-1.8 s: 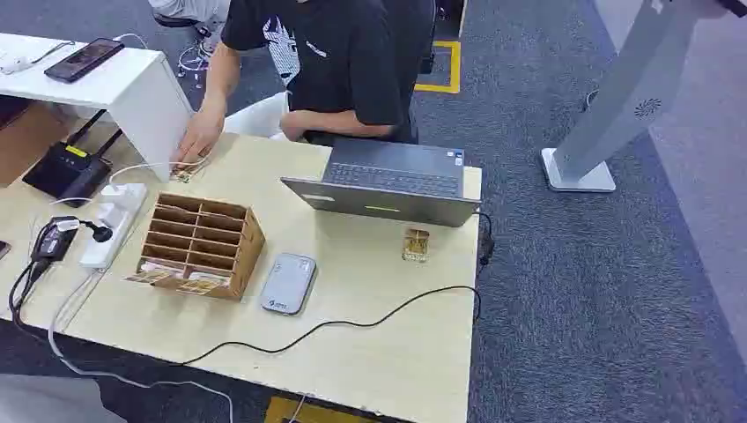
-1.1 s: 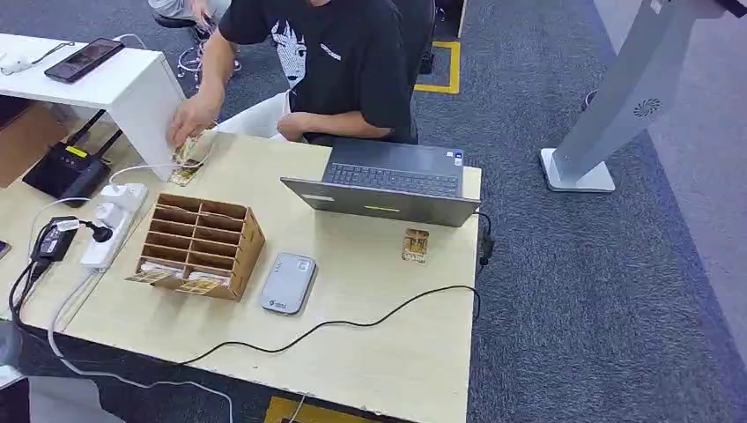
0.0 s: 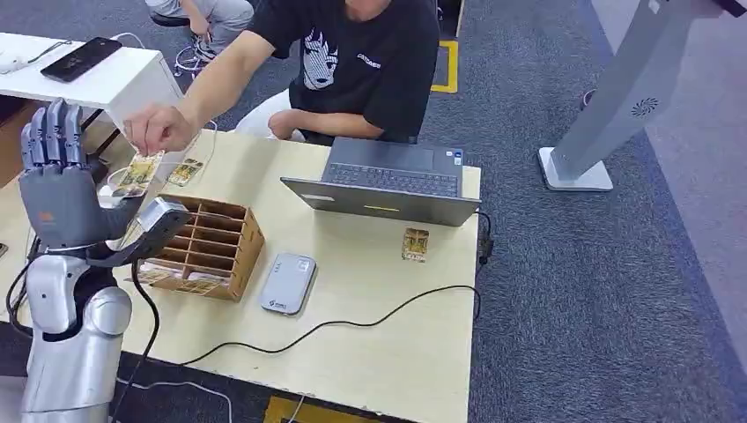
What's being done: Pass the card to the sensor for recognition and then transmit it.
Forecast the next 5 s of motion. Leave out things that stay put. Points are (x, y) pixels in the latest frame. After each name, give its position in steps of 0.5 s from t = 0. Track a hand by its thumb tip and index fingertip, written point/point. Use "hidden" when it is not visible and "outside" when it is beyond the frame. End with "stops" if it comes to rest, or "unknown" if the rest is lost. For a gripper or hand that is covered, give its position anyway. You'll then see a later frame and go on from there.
yellow printed card: (138, 174) (128, 167) (162, 182) (195, 197) (221, 225) (244, 256) (259, 275) (268, 261) (272, 260) (273, 266) (275, 266)
wooden slotted organizer: (201, 247) (201, 247) (201, 247) (201, 247) (201, 247) (201, 247) (201, 247) (200, 246) (191, 231) (187, 227) (187, 227)
yellow printed card: (149, 276) (149, 276) hidden hidden hidden hidden (149, 276) (148, 275) (142, 258) (137, 250) (137, 250)
robot hand: (137, 194)/(75, 107) (126, 179)/(118, 162) (156, 189)/(152, 175) (187, 199)/(186, 187) (211, 226)/(212, 213) (235, 256)/(235, 244) (250, 275)/(252, 263) (260, 262)/(263, 249) (263, 259)/(265, 247) (264, 266)/(268, 255) (266, 265)/(271, 255)
human hand on the left: (158, 147)/(151, 153) (153, 147)/(141, 153) (183, 154)/(174, 158) (213, 161)/(207, 163) (219, 161)/(214, 163) (219, 160)/(214, 162) (218, 157)/(212, 160) (228, 189)/(210, 194) (223, 188)/(204, 191) (219, 162)/(209, 167) (246, 174)/(239, 176)

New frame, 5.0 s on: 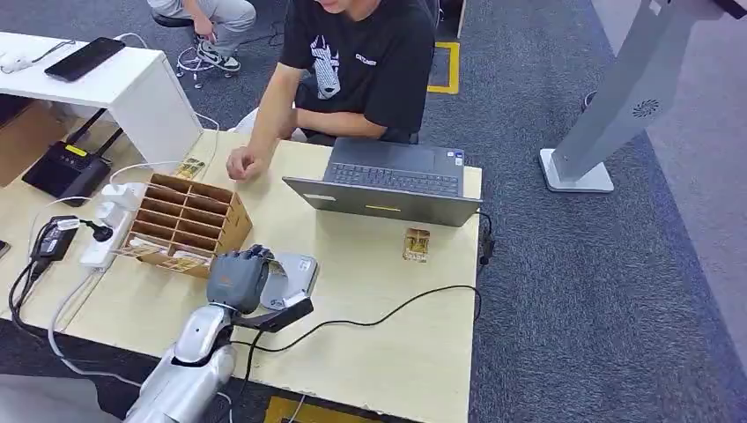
yellow printed card: (275, 266) (277, 266) (277, 266) (253, 215) (229, 163) (210, 122) (215, 115) (238, 98) (265, 162) stops
robot hand: (266, 265)/(271, 255) (267, 265)/(272, 255) (267, 265)/(272, 255) (242, 214)/(246, 203) (216, 163)/(220, 152) (196, 123)/(200, 111) (202, 132)/(202, 109) (222, 172)/(212, 106) (223, 210)/(214, 141) (189, 242)/(189, 172) (155, 274)/(164, 204)
human hand on the left: (246, 174)/(239, 176) (253, 169)/(246, 174) (271, 172)/(264, 187) (252, 154)/(243, 169) (232, 136)/(221, 150) (217, 121)/(204, 136) (218, 113)/(206, 130) (232, 102)/(222, 111) (270, 148)/(262, 153) (268, 146)/(261, 151) (265, 144)/(259, 149)

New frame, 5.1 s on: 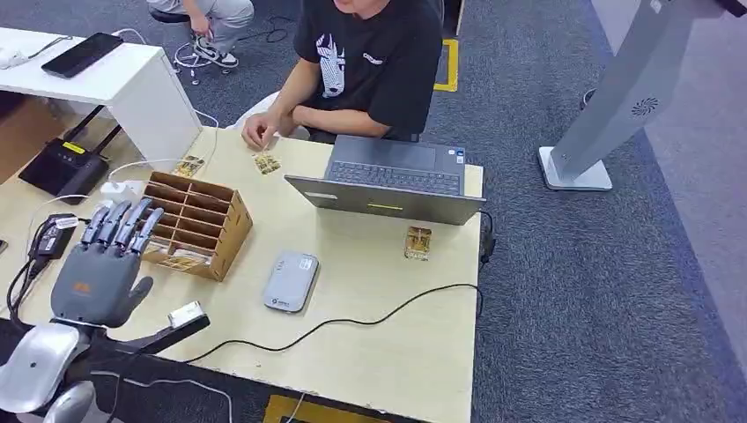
yellow printed card: (137, 250) (137, 250) (137, 250) (137, 250) (137, 250) hidden hidden hidden hidden (194, 247) (189, 247)
robot hand: (148, 280)/(159, 210) (147, 284)/(155, 213) (137, 294)/(138, 223) (141, 294)/(138, 226) (145, 292)/(140, 226) (158, 273)/(153, 206) (171, 262)/(165, 194) (178, 259)/(174, 205) (184, 254)/(183, 225) (190, 250)/(190, 235) (184, 250)/(183, 236)
human hand on the left: (265, 144)/(259, 148) (265, 144)/(259, 148) (265, 144)/(259, 148) (265, 144)/(259, 148) (265, 144)/(259, 148) (265, 144)/(259, 148) (265, 144)/(259, 148) (265, 144)/(259, 148) (265, 144)/(259, 148) (265, 144)/(259, 148) (214, 189)/(189, 200)

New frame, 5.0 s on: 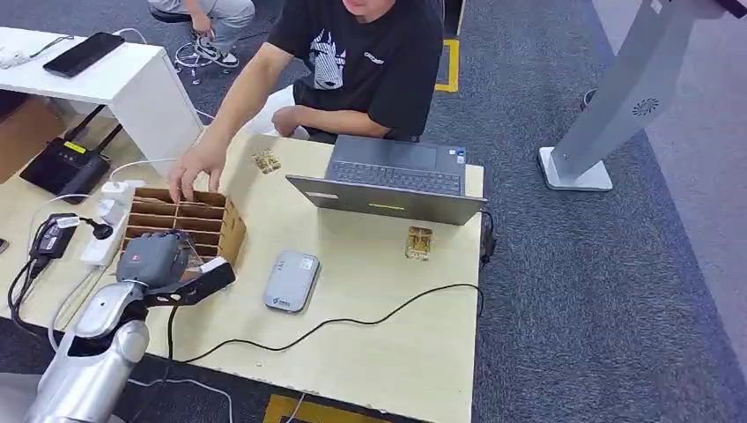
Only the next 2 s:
wooden slotted organizer: (182, 236) (189, 228) (200, 211) stops
yellow printed card: (189, 247) (183, 236) (182, 215) (174, 183) (167, 157)
robot hand: (184, 250)/(183, 236) (177, 240)/(176, 224) (175, 219)/(177, 204) (166, 186)/(166, 171) (160, 159)/(160, 143)
human hand on the left: (214, 189)/(189, 200) (218, 182)/(200, 189) (221, 164)/(202, 173) (174, 158)/(158, 168) (175, 157)/(162, 167)

